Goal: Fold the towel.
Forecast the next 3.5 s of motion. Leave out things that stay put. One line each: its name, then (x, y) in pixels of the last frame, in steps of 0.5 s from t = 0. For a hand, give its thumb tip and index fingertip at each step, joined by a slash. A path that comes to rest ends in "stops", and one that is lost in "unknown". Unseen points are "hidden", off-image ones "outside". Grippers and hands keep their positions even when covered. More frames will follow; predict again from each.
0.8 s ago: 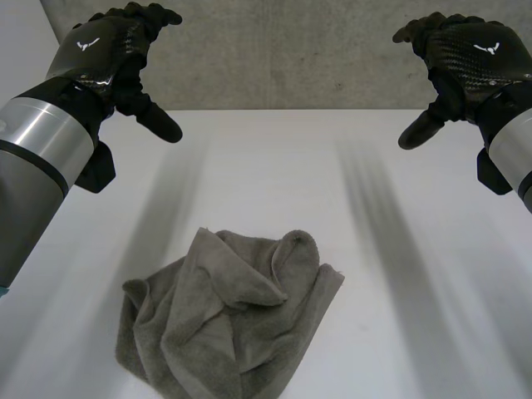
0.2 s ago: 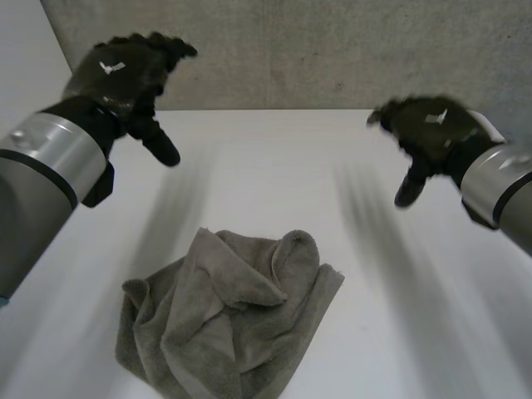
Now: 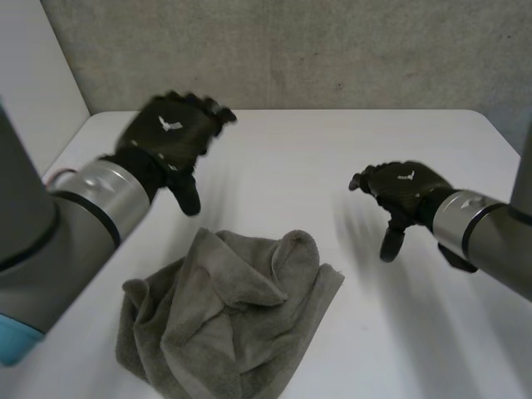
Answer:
gray terry cloth towel: (228, 313) (228, 313) (288, 108) (285, 146) (282, 184) (283, 198) stops
left robot hand: (193, 211)/(233, 119) (224, 269)/(256, 237) (192, 55)/(198, 25) (184, 120)/(191, 91) (176, 184)/(183, 157) (159, 203)/(170, 167) (147, 203)/(158, 165) (147, 207)/(158, 171)
right robot hand: (386, 258)/(351, 188) (313, 283)/(295, 224) (379, 30)/(372, 17) (374, 118)/(363, 102) (369, 207)/(354, 187) (395, 252)/(377, 216) (417, 265)/(394, 224) (416, 262)/(398, 225)

